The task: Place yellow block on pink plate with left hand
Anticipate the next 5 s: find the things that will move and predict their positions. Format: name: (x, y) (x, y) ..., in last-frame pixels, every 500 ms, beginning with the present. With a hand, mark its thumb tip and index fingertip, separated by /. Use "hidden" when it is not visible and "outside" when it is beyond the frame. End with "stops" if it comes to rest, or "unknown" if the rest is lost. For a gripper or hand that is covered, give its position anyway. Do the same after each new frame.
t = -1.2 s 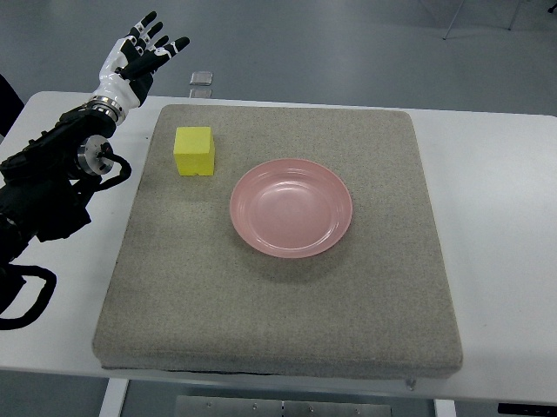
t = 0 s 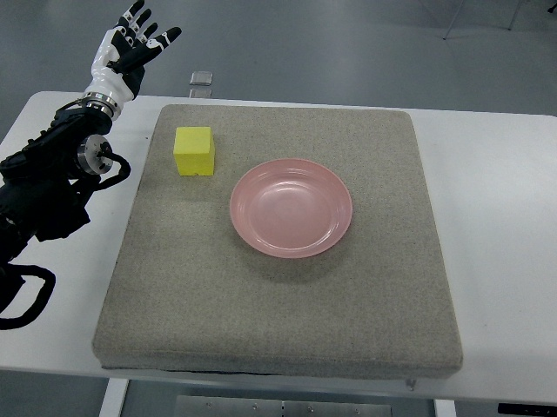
black and white robot hand: (179, 30)/(142, 2) (186, 71)/(174, 31) (193, 111)/(206, 61) (200, 144)/(235, 93) (193, 159)/(235, 114) (181, 162)/(220, 116) (181, 168)/(219, 121) (185, 175)/(222, 129) (191, 172)/(226, 127) (193, 167)/(219, 135) (196, 161)/(211, 142)

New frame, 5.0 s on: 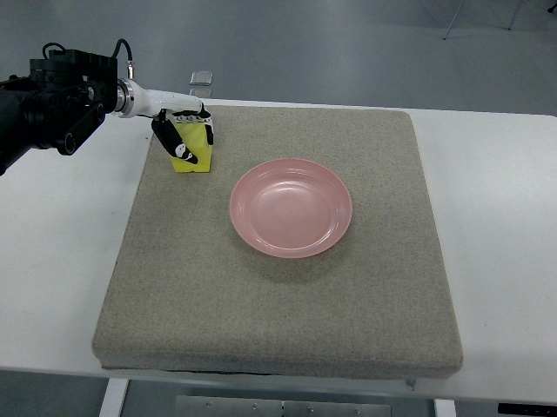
yellow block: (191, 146) (223, 123) (250, 143) (276, 174) (292, 193) (294, 197) stops
black and white robot hand: (196, 162)/(211, 142) (226, 140)/(242, 119) (252, 160)/(270, 141) (276, 191)/(297, 174) (289, 210)/(321, 188) (284, 212)/(336, 177) (279, 188)/(332, 150) (224, 136)/(265, 89) (220, 98)/(224, 32) (205, 82)/(188, 30) (185, 70)/(153, 38)

